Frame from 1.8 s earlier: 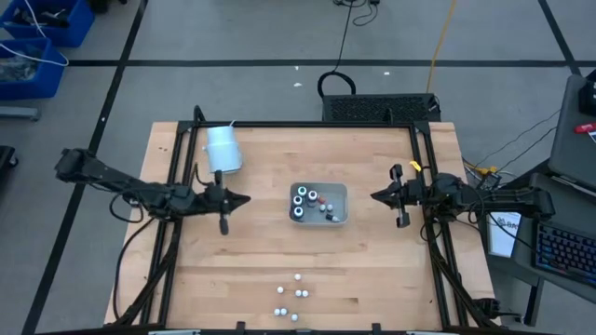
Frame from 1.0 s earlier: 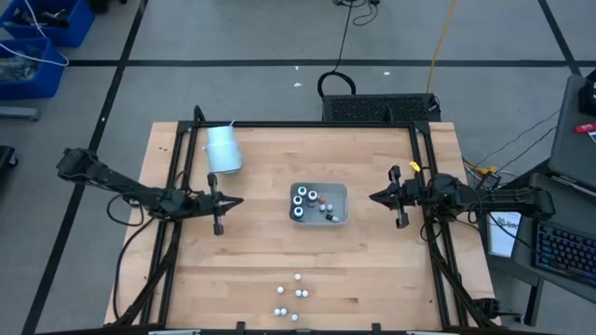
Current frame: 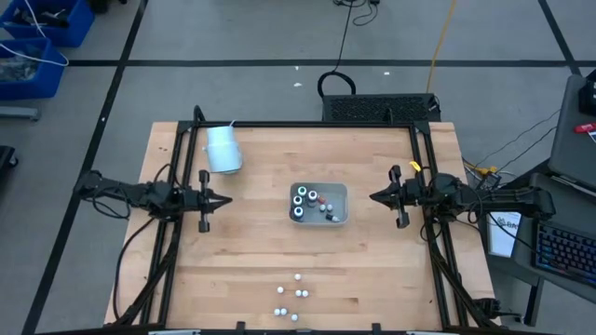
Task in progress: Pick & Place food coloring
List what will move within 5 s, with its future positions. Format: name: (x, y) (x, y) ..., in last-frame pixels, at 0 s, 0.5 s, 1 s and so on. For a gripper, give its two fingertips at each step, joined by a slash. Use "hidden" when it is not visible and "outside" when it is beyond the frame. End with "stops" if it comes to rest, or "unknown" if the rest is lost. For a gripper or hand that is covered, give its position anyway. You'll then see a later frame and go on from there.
robot's right gripper: (369, 198)/(369, 198) (369, 198)/(369, 198) (365, 205)/(365, 205) (322, 250)/(322, 250) (308, 282)/(308, 282) (305, 298)/(305, 295) (300, 304)/(299, 293) (305, 305)/(304, 293) (304, 301)/(303, 290) stops

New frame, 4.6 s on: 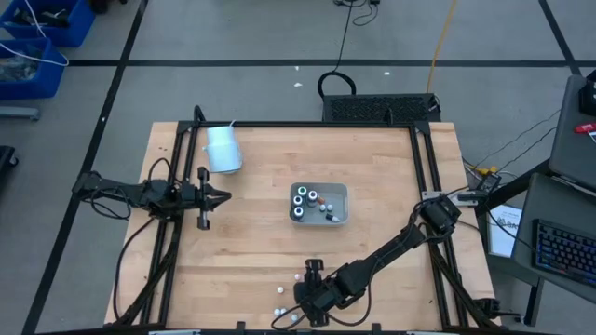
small white bottle with orange cap: hidden hidden hidden hidden (322, 252) (364, 217) (373, 207) (374, 199) (357, 189) (332, 193) hidden
robot's right gripper: (303, 300)/(303, 289) (304, 298)/(304, 289) (304, 296)/(303, 292) (303, 290)/(302, 286) (322, 255)/(322, 251) (363, 217)/(363, 214) (372, 207)/(373, 204) (373, 199)/(373, 196) (353, 188)/(354, 185) (329, 195)/(330, 192) (332, 194)/(333, 191)

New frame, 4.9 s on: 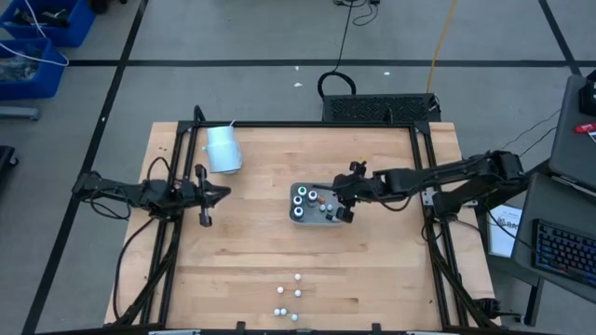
robot's right gripper: (332, 193)/(333, 190) (328, 201)/(328, 198) (328, 199)/(329, 196) (330, 198)/(331, 195) (330, 199)/(331, 195) (330, 198)/(331, 193) (346, 183)/(346, 180) (376, 183)/(376, 183) (382, 189)/(382, 189) (377, 192)/(377, 192) (374, 194)/(374, 194)

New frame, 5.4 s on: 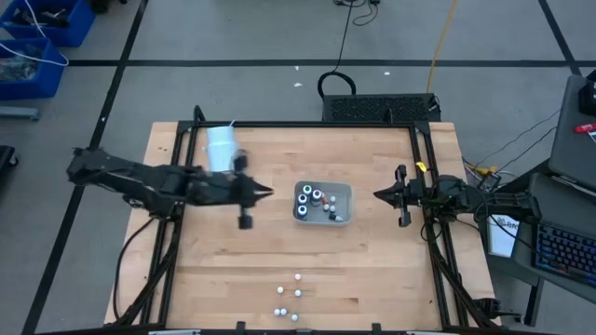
robot's left gripper: (274, 189)/(274, 191) (298, 231)/(297, 233) (283, 272)/(281, 274) (290, 296)/(284, 303) (293, 290)/(283, 301) stops

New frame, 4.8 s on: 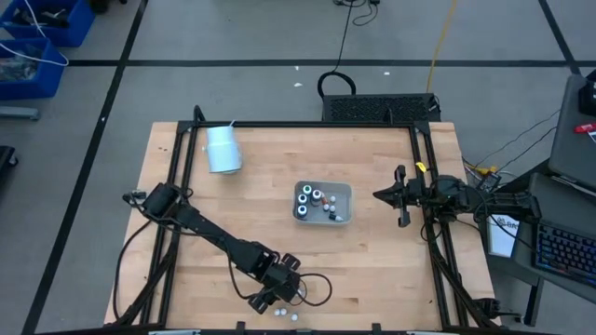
robot's left gripper: (290, 288)/(280, 299) (289, 288)/(280, 298) (287, 292)/(284, 295) (284, 292)/(284, 293) (296, 286)/(288, 295) (282, 271)/(272, 283) (281, 269)/(273, 278) (278, 272)/(276, 274) (275, 265)/(273, 267) (270, 236)/(268, 240) (246, 216)/(245, 219)

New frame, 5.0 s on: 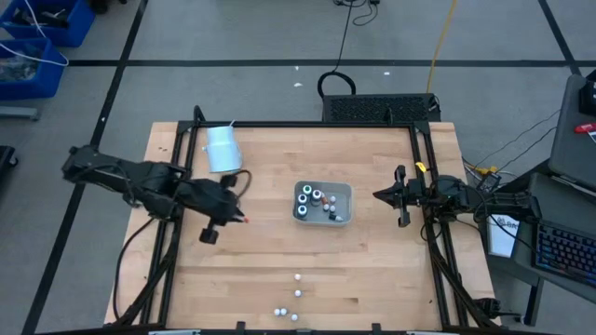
small white bottle with red cap: (243, 220) (243, 222) (250, 222) (271, 218) hidden hidden hidden hidden hidden hidden hidden
robot's left gripper: (246, 216)/(245, 219) (242, 218)/(241, 222) (249, 220)/(248, 223) (267, 215)/(267, 218) (306, 204)/(305, 207) (336, 200)/(336, 203) (341, 202)/(341, 206) (332, 213)/(331, 216) (327, 213)/(326, 216) (323, 212)/(322, 215) (327, 211)/(325, 219)

